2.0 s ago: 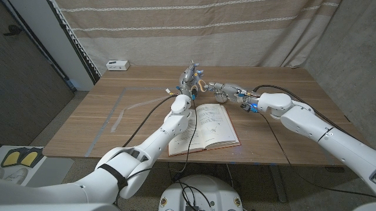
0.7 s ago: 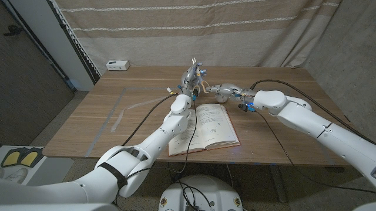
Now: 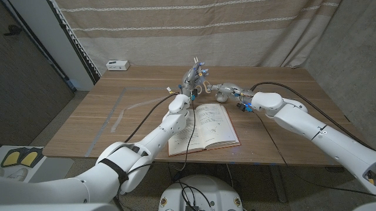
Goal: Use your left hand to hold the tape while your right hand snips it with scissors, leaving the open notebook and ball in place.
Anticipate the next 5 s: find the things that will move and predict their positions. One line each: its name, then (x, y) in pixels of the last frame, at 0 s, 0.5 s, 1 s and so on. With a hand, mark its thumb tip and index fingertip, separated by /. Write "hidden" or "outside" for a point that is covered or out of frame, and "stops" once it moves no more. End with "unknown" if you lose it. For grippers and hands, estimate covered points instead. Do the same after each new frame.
right hand: (207, 88)/(210, 87) (209, 87)/(211, 87) (209, 87)/(211, 86) (209, 87)/(212, 86) (209, 87)/(212, 86) (208, 87)/(212, 86) (208, 87)/(212, 85) (210, 87)/(213, 85) (211, 87)/(214, 84) (212, 85)/(215, 83) (214, 84)/(218, 81)

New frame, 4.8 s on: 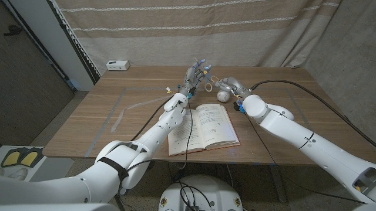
scissors with blue and yellow handles: (206, 75) (207, 74) (208, 74) (209, 74) (211, 73) (212, 73) (214, 72) (215, 72) stops
left hand: (197, 62)/(203, 60) (198, 62)/(204, 60) (199, 61)/(205, 59) (200, 60)/(206, 59) (201, 60)/(207, 59) (201, 59)/(207, 58) (203, 59)/(209, 58) (205, 59)/(211, 57) stops
right hand: (214, 84)/(218, 81) (214, 84)/(219, 80) (213, 84)/(220, 80) (213, 84)/(220, 80) (215, 85)/(222, 79) (216, 86)/(223, 79) (217, 85)/(225, 78) stops

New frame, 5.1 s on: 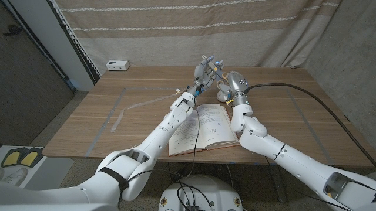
scissors with blue and yellow handles: (217, 72) (217, 73) (217, 74) (217, 74) (217, 74) (218, 74) (221, 74) (223, 73) (226, 73) (228, 74) (231, 74)
left hand: (207, 59)/(213, 57) (204, 60)/(213, 58) (202, 61)/(213, 58) (200, 62)/(213, 58) (201, 60)/(214, 57) (201, 56)/(210, 56) (195, 57)/(205, 56) (190, 57)/(199, 57) (184, 58)/(193, 58) (181, 59)/(190, 58) (180, 60)/(189, 59)
right hand: (220, 85)/(226, 76) (221, 85)/(226, 77) (222, 84)/(227, 77) (222, 84)/(227, 77) (223, 84)/(227, 77) (224, 84)/(228, 77) (226, 84)/(230, 77) (228, 84)/(232, 77) (229, 85)/(235, 78) (232, 85)/(237, 79) (235, 86)/(239, 80)

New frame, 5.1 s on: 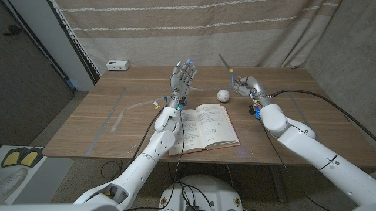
scissors with blue and yellow handles: (232, 74) (234, 73) (234, 73) (233, 73) (232, 74) (231, 76) (230, 79) (230, 79) (229, 80) (228, 81) (227, 82)
left hand: (180, 61)/(189, 60) (178, 62)/(187, 61) (176, 61)/(184, 61) (174, 61)/(183, 61) (172, 62)/(181, 62) (170, 62)/(180, 62) (170, 62)/(179, 63) (170, 61)/(180, 63) (170, 61)/(179, 63) (169, 62)/(179, 64) (167, 63)/(176, 64)
right hand: (236, 86)/(239, 80) (237, 86)/(240, 81) (236, 86)/(240, 82) (234, 86)/(238, 83) (230, 86)/(232, 85) (227, 86)/(225, 86) (225, 87)/(222, 86) (223, 86)/(221, 86) (220, 81)/(222, 90) (221, 78)/(220, 89) (221, 76)/(219, 88)

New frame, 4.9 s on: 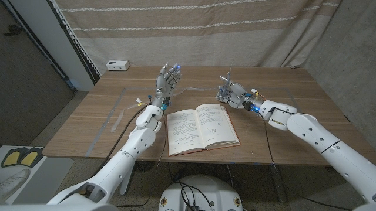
left hand: (167, 63)/(177, 64) (164, 62)/(173, 63) (159, 60)/(167, 61) (153, 60)/(159, 62) (147, 62)/(151, 63) (148, 66)/(153, 65) (150, 67)/(155, 67) (152, 69)/(158, 68) (153, 70)/(160, 70) (155, 71)/(162, 72) (156, 74)/(163, 77)

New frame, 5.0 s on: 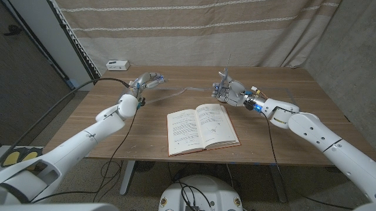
left hand: (156, 74)/(163, 77) (166, 84)/(163, 79) (168, 85)/(165, 79) (170, 87)/(169, 80) (171, 88)/(172, 82) (172, 90)/(174, 85) (173, 92)/(176, 88) (174, 95)/(177, 92) (175, 96)/(177, 95) stops

